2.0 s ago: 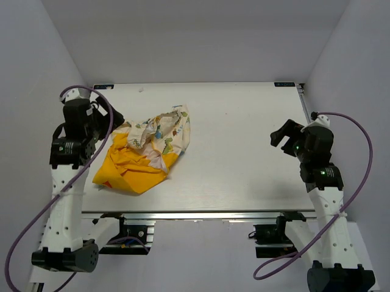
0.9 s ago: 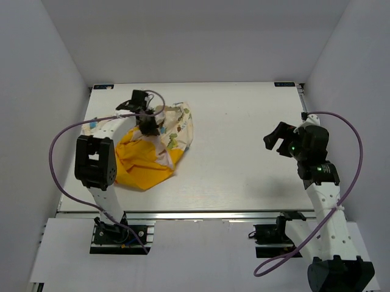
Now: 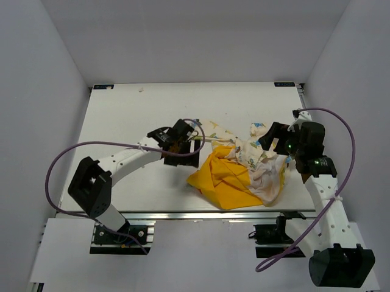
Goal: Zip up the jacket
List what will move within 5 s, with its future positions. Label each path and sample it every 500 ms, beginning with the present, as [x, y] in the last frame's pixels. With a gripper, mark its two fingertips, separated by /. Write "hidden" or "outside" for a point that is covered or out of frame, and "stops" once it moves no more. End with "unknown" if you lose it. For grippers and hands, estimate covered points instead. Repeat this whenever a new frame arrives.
yellow and cream patterned hooded jacket: [240, 170] [239, 170] [239, 163] [241, 133] [232, 104] [213, 129] [204, 145] [203, 148] [203, 148] [203, 148] [201, 145]
robot's left gripper: [178, 165]/[197, 166] [195, 175]/[213, 176] [205, 169]/[205, 169] [166, 113]/[166, 113] [119, 81]/[119, 81] [130, 69]/[130, 69] [145, 117]/[162, 113] [142, 148]/[160, 140] [151, 160]/[168, 152] [164, 146]/[164, 146] [161, 112]/[161, 112]
robot's right gripper: [259, 139]/[277, 142] [238, 152]/[257, 151] [256, 150]/[256, 150] [318, 88]/[318, 88] [346, 69]/[346, 69] [310, 94]/[310, 94] [256, 135]/[273, 140] [220, 158]/[236, 152] [229, 186]/[246, 182] [239, 178]/[239, 178] [241, 173]/[241, 173]

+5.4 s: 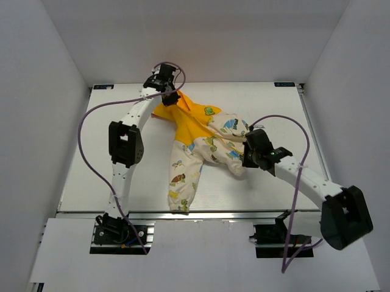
yellow and cream patterned hooded jacket: [200, 142] [200, 142] [200, 142] [202, 143] [198, 145] [196, 146] [196, 146] [196, 146] [198, 144] [193, 146] [191, 146]
robot's left gripper: [174, 103]/[174, 103] [164, 111]/[179, 104] [160, 133]/[179, 127] [174, 181]/[193, 178] [146, 145]/[162, 138] [138, 123]/[156, 115] [170, 152]/[188, 150] [180, 166]/[198, 168] [177, 168]/[196, 168] [165, 170]/[185, 170] [155, 172]/[175, 170]
robot's right gripper: [244, 162]/[244, 162] [237, 149]/[255, 149] [232, 122]/[250, 122] [228, 148]/[244, 148] [210, 183]/[226, 179] [226, 150]/[243, 150] [236, 177]/[252, 179] [228, 169]/[235, 170] [239, 144]/[239, 144] [215, 139]/[215, 139] [179, 146]/[187, 139]

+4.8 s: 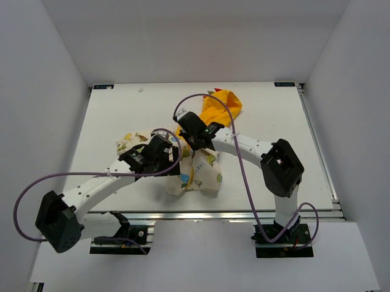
yellow and cream patterned hooded jacket: [191, 147] [192, 146] [193, 146] [193, 146] [195, 145] [202, 145] [206, 148] [206, 148] [207, 146] [208, 129] [208, 128]
robot's left gripper: [158, 172]/[178, 171] [157, 173]/[177, 171] [168, 169]/[187, 168] [169, 172]/[188, 171] [169, 174]/[187, 172] [167, 172]/[185, 170] [165, 168]/[184, 166] [170, 147]/[189, 145] [173, 156]/[192, 156] [176, 141]/[194, 139] [166, 137]/[185, 134]
robot's right gripper: [193, 144]/[196, 142] [191, 151]/[207, 140] [231, 171]/[249, 168] [216, 164]/[230, 162] [232, 155]/[232, 155] [277, 142]/[283, 141] [266, 145]/[288, 147] [206, 167]/[221, 164] [225, 177]/[240, 180] [233, 144]/[249, 147] [211, 144]/[228, 139]

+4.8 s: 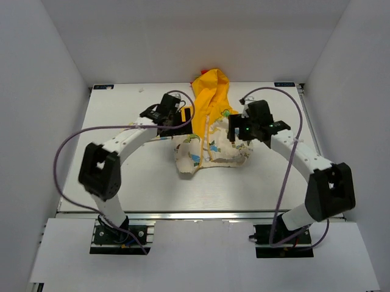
yellow and cream patterned hooded jacket: [208, 128] [208, 128] [208, 128] [208, 128] [208, 130] [209, 136] stops
robot's left gripper: [172, 134]/[191, 132] [158, 159]/[177, 155] [157, 159]/[176, 155] [158, 160]/[177, 156] [160, 160]/[178, 156] [163, 161]/[181, 157] [170, 162]/[188, 159] [169, 162]/[187, 159] stops
robot's right gripper: [228, 137]/[245, 135] [205, 162]/[221, 156] [209, 157]/[218, 154] [212, 156]/[212, 156] [216, 150]/[216, 150] [224, 179]/[224, 179] [219, 179]/[229, 175] [222, 177]/[233, 176] [221, 180]/[233, 179] [221, 180]/[233, 179] [225, 178]/[226, 178]

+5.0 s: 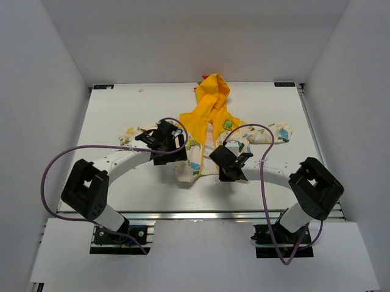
robot's left gripper: [166, 162]/[185, 159] [166, 162]/[184, 159] [179, 165]/[197, 168] [184, 170]/[197, 176] [185, 175]/[196, 182] [186, 179]/[196, 185] [188, 180]/[200, 185] [188, 182]/[201, 185] [190, 184]/[200, 185] [189, 184]/[191, 184] [171, 171]/[172, 171]
robot's right gripper: [225, 178]/[226, 178] [227, 168]/[228, 168] [230, 165]/[230, 165] [233, 168]/[233, 168] [235, 170]/[235, 170] [235, 170]/[236, 170] [236, 172]/[236, 172] [237, 172]/[237, 172] [238, 172]/[238, 172] [243, 174]/[243, 174] [242, 171]/[242, 171]

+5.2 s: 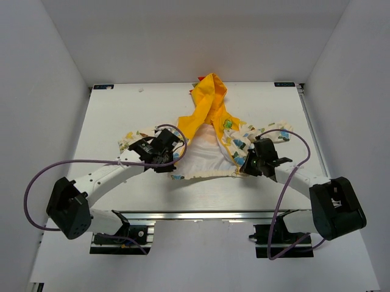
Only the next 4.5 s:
yellow and cream patterned hooded jacket: [208, 135] [209, 135] [212, 136] [214, 138] stops
robot's left gripper: [169, 170]/[170, 170] [190, 162]/[191, 162] [207, 148]/[208, 148] [212, 148]/[213, 148] [213, 147]/[213, 147] [213, 147]/[213, 147] [212, 147]/[213, 148] [212, 149]/[213, 149] [213, 150]/[214, 150] [214, 152]/[214, 152]
robot's right gripper: [242, 170]/[242, 170] [236, 159]/[236, 159] [224, 153]/[224, 153] [222, 151]/[223, 151] stops

